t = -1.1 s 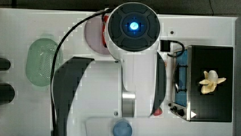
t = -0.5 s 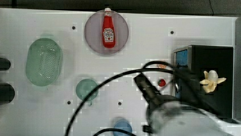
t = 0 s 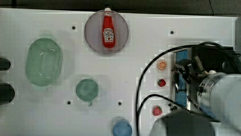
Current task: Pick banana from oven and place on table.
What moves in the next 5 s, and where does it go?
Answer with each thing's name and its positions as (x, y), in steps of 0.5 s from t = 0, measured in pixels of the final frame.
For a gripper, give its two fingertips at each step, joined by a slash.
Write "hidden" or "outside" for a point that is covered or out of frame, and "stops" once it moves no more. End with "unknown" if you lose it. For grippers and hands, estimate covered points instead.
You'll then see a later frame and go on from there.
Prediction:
peeled toy banana: (211, 82) (211, 82) (211, 82) (211, 82) hidden hidden (197, 71) (150, 57) hidden hidden hidden
gripper: (194, 97)/(181, 71) (220, 102)/(209, 81) (230, 103)/(217, 85) (218, 101)/(208, 85) (208, 86)/(204, 80) (222, 89)/(216, 82) (222, 87)/(214, 79) (150, 64)/(141, 57) (113, 71)/(106, 66) (130, 81)/(125, 75) (132, 83)/(127, 77)

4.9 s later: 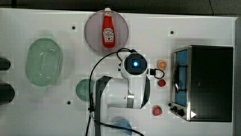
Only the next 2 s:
gripper: (132, 78)/(127, 74) (132, 89)/(123, 79) (135, 79)/(122, 64) (153, 85)/(132, 60) (156, 91)/(137, 68)

